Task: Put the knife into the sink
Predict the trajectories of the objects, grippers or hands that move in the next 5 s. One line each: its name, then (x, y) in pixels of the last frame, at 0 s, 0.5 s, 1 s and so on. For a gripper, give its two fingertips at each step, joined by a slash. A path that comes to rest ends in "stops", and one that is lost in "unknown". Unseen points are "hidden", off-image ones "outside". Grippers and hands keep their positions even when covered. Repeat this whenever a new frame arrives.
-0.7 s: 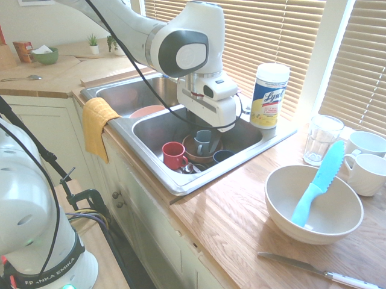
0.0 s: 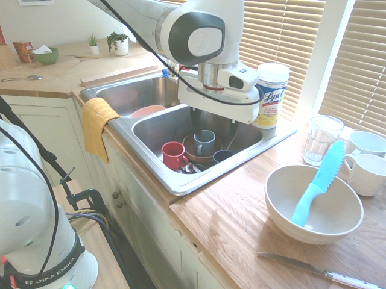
blue plastic knife: (318, 184) (318, 184) (318, 184) (318, 184) (318, 184) (315, 184) (312, 181) (315, 175) (313, 159) (262, 113) (223, 115)
gripper: (230, 147)/(203, 137) (275, 166)/(242, 153) (312, 195)/(278, 176) (324, 206)/(292, 185) (323, 203)/(295, 184) (315, 200)/(300, 189) (309, 196)/(304, 192) (316, 180)/(310, 176) (316, 167)/(310, 164) (262, 118)/(257, 116) (223, 118)/(219, 117)

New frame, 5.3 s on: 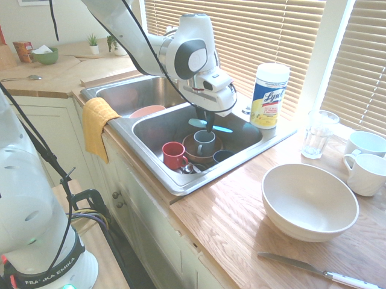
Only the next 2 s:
blue plastic knife: (209, 126) (205, 144) (202, 153) (199, 161) (197, 169)
gripper: (210, 130)/(207, 128) (206, 146)/(203, 144) (200, 162)/(197, 160) (199, 167)/(196, 165) (200, 168)/(197, 165)

